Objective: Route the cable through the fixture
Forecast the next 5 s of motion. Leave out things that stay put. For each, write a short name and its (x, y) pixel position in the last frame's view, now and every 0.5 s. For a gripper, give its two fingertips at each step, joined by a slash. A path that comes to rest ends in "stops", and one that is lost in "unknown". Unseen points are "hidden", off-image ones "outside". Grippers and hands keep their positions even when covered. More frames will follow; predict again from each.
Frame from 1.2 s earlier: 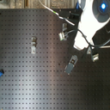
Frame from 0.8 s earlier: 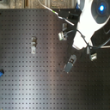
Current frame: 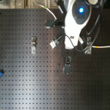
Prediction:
white cable with colored tape: (71, 30) (71, 28) (71, 27) (72, 28) (72, 27) (71, 27) (71, 27) (71, 26) (71, 28) (71, 29) (72, 30)
robot's right gripper: (69, 31)/(69, 29) (63, 30)/(63, 29) (59, 33)/(59, 32) (60, 33)/(60, 32) (60, 32)/(60, 31) (60, 32)/(60, 31) (59, 32)/(60, 31) (59, 32)/(60, 31) (59, 31)/(60, 30) (60, 28)/(61, 28) (61, 26)/(62, 25)

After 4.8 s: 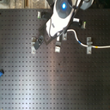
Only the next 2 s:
white cable with colored tape: (71, 30) (72, 30) (71, 30) (69, 31) (67, 31)
robot's right gripper: (61, 26)/(61, 26) (61, 27)/(62, 26) (59, 26)/(60, 25) (57, 27)/(57, 26) (55, 31)/(55, 30)

